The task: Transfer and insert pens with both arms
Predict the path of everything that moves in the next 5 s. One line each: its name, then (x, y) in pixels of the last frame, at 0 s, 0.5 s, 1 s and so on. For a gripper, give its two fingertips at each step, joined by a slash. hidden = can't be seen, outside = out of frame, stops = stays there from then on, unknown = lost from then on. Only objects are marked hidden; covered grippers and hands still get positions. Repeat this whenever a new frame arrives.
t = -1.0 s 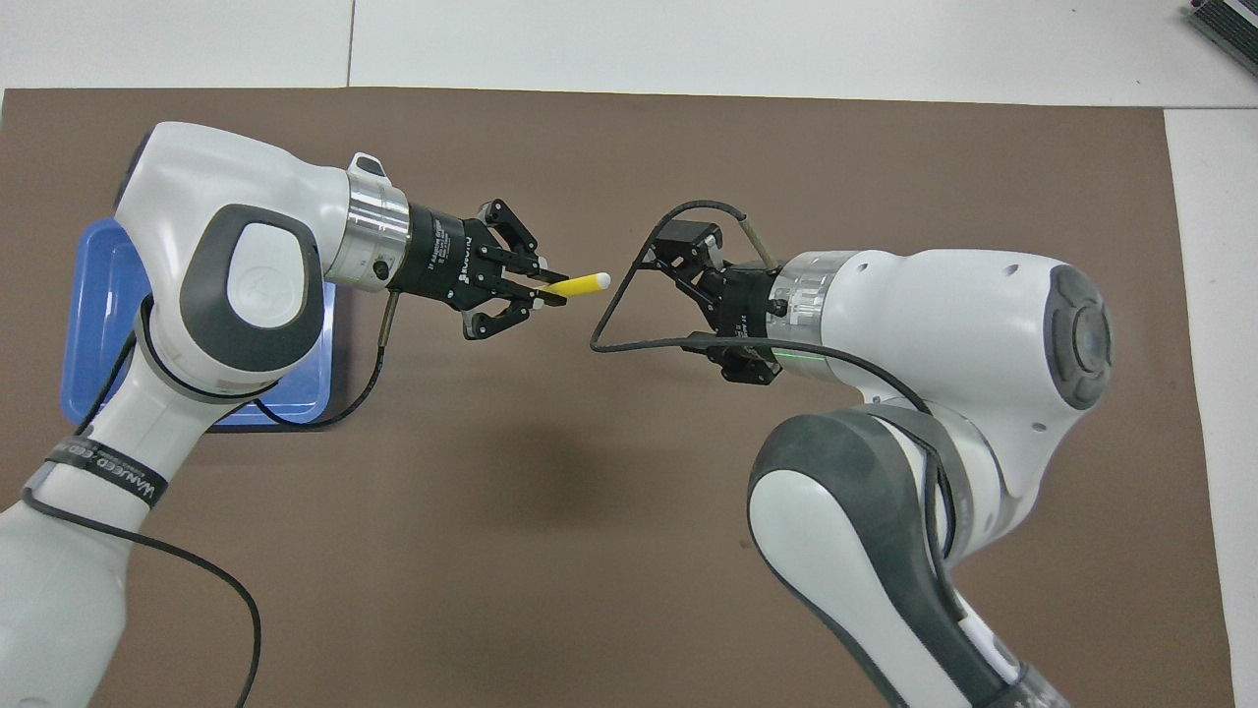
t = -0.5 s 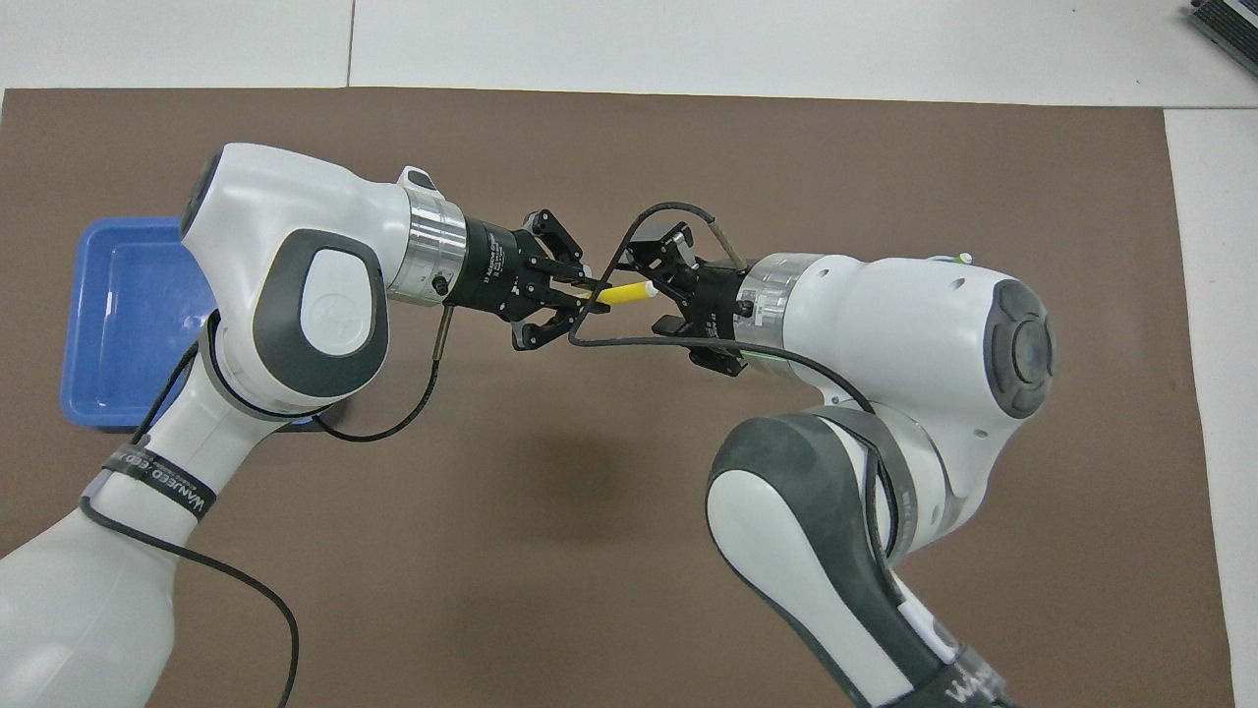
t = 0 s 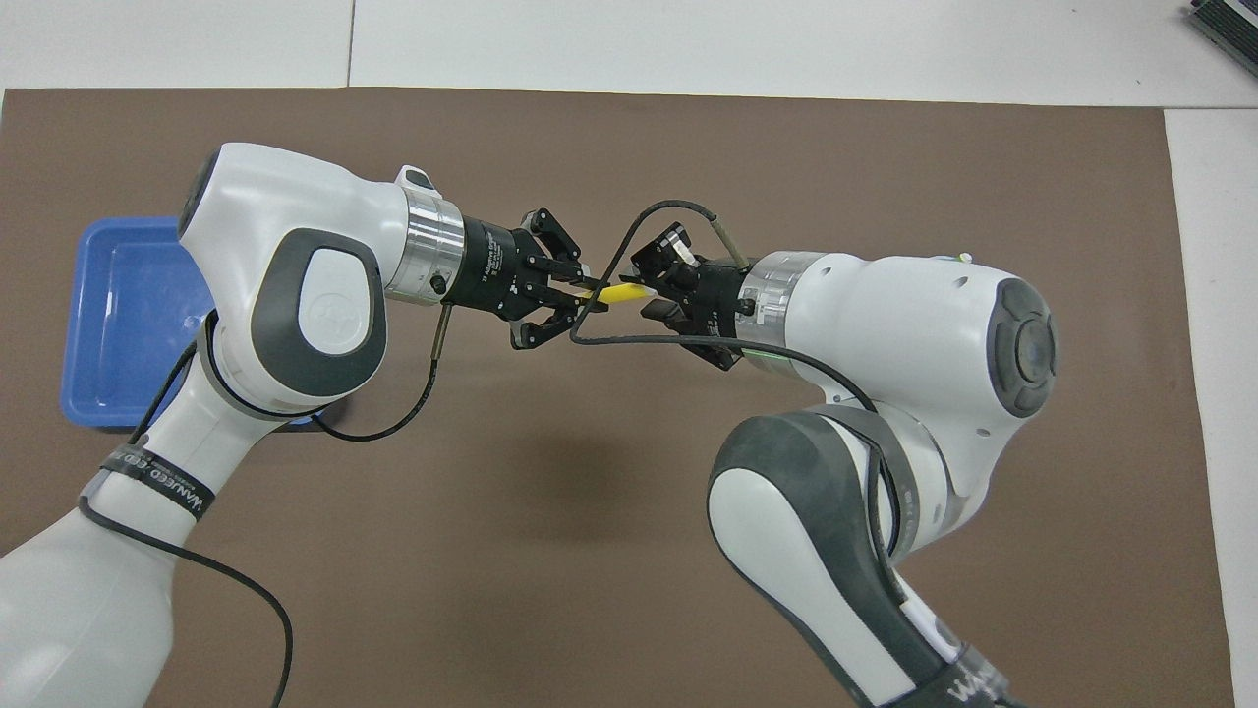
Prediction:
yellow pen: (609, 295) (609, 295) (606, 298) (659, 308) (766, 316) (890, 300) (944, 294) (946, 298) (926, 296) stops
robot's left gripper: (603, 287)/(601, 303) (601, 287)/(600, 302) (594, 265)/(592, 308) (475, 254)/(448, 336) (375, 259)/(327, 331) (362, 259)/(305, 325) (318, 257)/(245, 304) (208, 253)/(109, 275) (139, 293)/(16, 304) (158, 321)/(35, 326) (153, 320)/(30, 326)
robot's right gripper: (652, 308)/(632, 273) (646, 297)/(637, 283) (646, 296)/(637, 283) (678, 311)/(666, 303) (803, 301)/(788, 300) (931, 281)/(917, 287) (1013, 271)/(998, 279) (989, 271)/(976, 279) (1022, 260)/(959, 296) (1110, 284)/(1028, 331) (1198, 357)/(1097, 393)

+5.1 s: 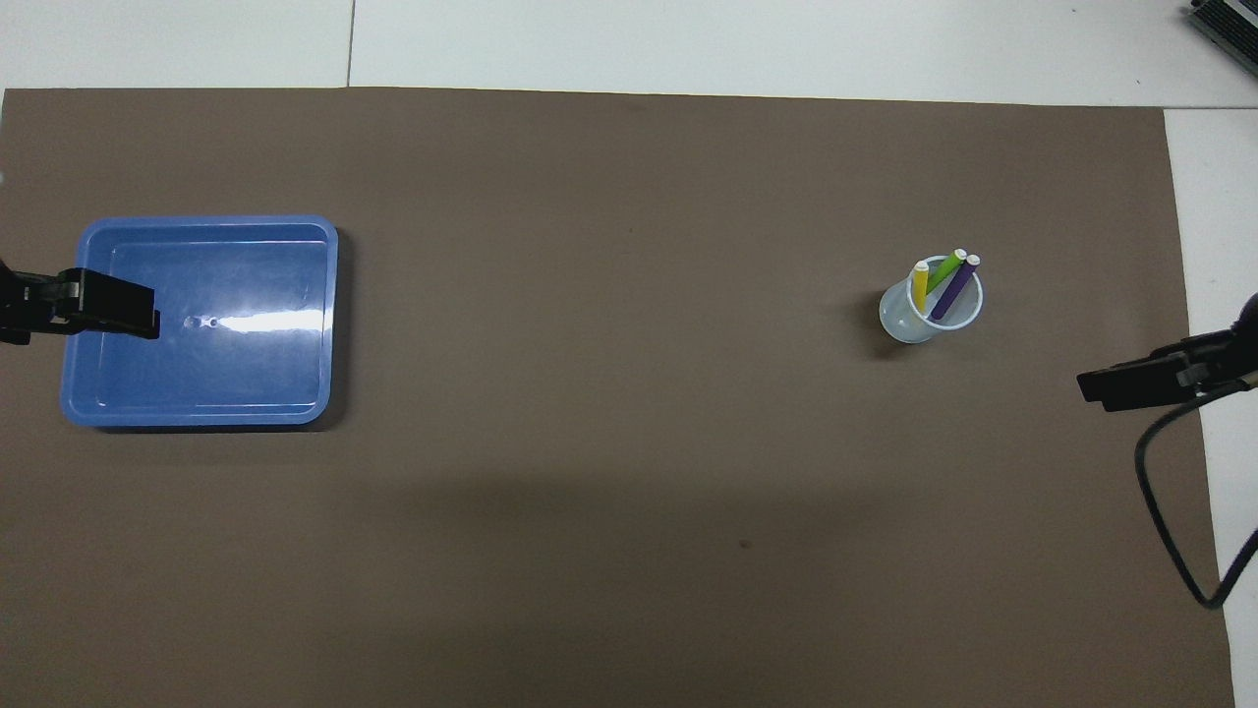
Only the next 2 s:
robot's right gripper: (1192, 351)/(1093, 385) (1237, 303)/(1127, 332) (1212, 284)/(1102, 298) (1203, 286)/(1095, 301) (1174, 286)/(1066, 304)

